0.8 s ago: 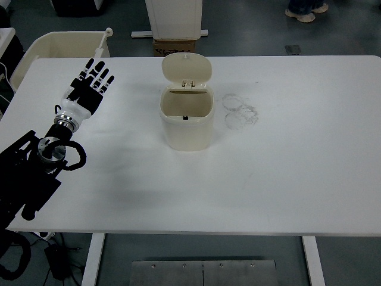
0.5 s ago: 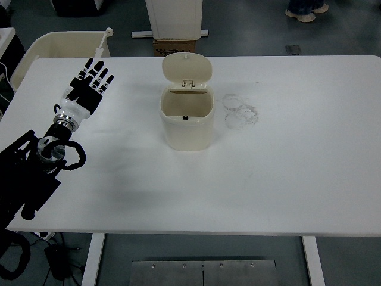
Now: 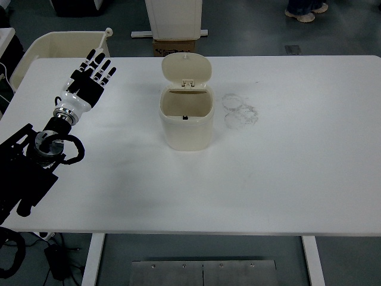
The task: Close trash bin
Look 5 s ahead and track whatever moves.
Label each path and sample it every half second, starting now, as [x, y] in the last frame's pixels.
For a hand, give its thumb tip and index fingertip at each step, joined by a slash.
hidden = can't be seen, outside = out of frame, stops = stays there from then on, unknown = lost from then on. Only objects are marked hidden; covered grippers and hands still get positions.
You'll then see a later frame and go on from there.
cream trash bin lid: [187, 69] [187, 69] [187, 69] [187, 69] [187, 69] [187, 72] [186, 79] [187, 90] [187, 98] stops
black and white robot hand: [115, 68]/[94, 50] [113, 54]/[93, 31] [121, 52]/[107, 26] [134, 51]/[126, 21] [156, 53]/[154, 16] [170, 73]/[179, 31] [178, 96]/[196, 51] [178, 121]/[204, 78] [172, 139]/[203, 97] [169, 145]/[200, 104] [170, 142]/[199, 100]

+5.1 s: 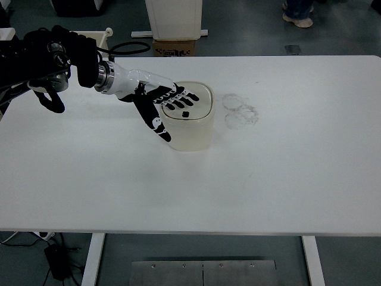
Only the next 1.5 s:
black and white robot hand: [170, 141]/[199, 99] [178, 86]/[198, 39] [163, 13]/[156, 0] [141, 7]/[130, 0]

